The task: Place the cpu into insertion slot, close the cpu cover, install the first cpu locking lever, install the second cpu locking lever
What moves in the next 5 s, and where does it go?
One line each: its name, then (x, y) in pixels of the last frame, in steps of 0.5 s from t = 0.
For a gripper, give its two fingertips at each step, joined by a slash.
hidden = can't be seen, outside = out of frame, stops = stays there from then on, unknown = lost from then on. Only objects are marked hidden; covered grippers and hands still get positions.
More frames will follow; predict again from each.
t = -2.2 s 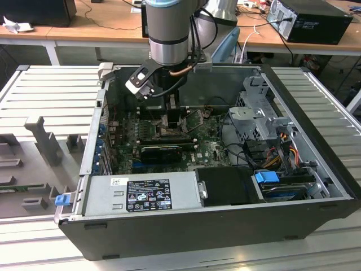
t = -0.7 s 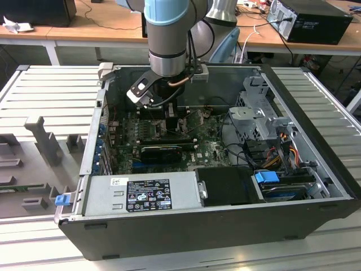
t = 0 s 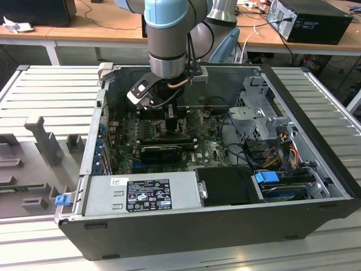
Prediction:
gripper: (170, 135)/(169, 124) (170, 136)/(169, 124) (170, 136)/(169, 125) (170, 136)/(169, 125) (171, 134)/(170, 122) (170, 130)/(170, 126) (170, 127)/(170, 127) (170, 126)/(170, 126) (170, 125)/(170, 125) (172, 126)/(172, 125) (174, 126)/(174, 125)

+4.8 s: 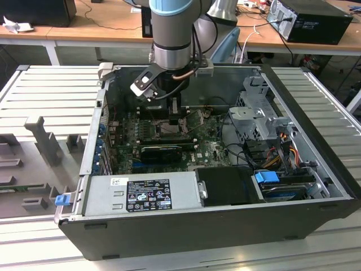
gripper: (174, 126)/(174, 125) (174, 125)/(174, 125) (174, 121)/(174, 121) (176, 119)/(176, 119) (179, 116)/(179, 116) (185, 116)/(185, 116) (190, 116)/(190, 116) (193, 116)/(193, 116) (197, 116)/(197, 116) (202, 116)/(202, 115) (207, 115)/(207, 115)

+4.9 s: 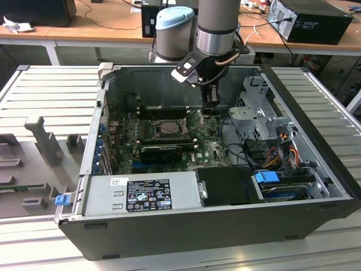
metal CPU cover frame: (193, 121) (193, 121) (193, 121) (192, 121) (191, 120) (189, 120) (186, 120) (184, 119) (183, 119) (179, 120) (175, 123)
gripper: (206, 115)/(206, 115) (209, 115)/(209, 115) (210, 117)/(210, 117) (208, 119)/(208, 119) (204, 120)/(204, 119) (199, 120)/(199, 120) (197, 120)/(197, 120) (193, 120)/(193, 120) (191, 120)/(191, 120) (189, 121)/(189, 121) (188, 121)/(188, 121)

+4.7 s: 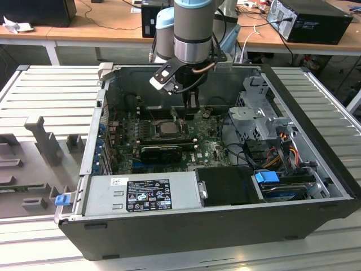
metal CPU cover frame: (178, 120) (173, 125) (170, 128) stops
gripper: (189, 121)/(189, 121) (187, 122)/(187, 122) (181, 124)/(181, 124) (176, 124)/(176, 124) (173, 124)/(173, 124) (171, 125)/(171, 124) (171, 123)/(171, 123) (171, 119)/(171, 119) (172, 111)/(172, 110) stops

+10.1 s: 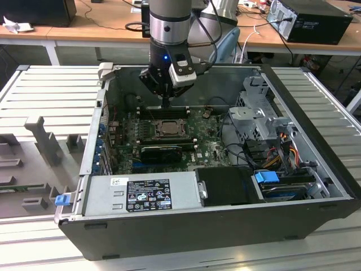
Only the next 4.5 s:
gripper: (166, 108)/(165, 108) (165, 108)/(165, 108) (165, 108)/(165, 108) (165, 109)/(165, 109) (162, 109)/(162, 109) (157, 109)/(156, 109) (148, 111)/(148, 111) (140, 112)/(140, 112) (140, 110)/(140, 110) (140, 108)/(140, 108)

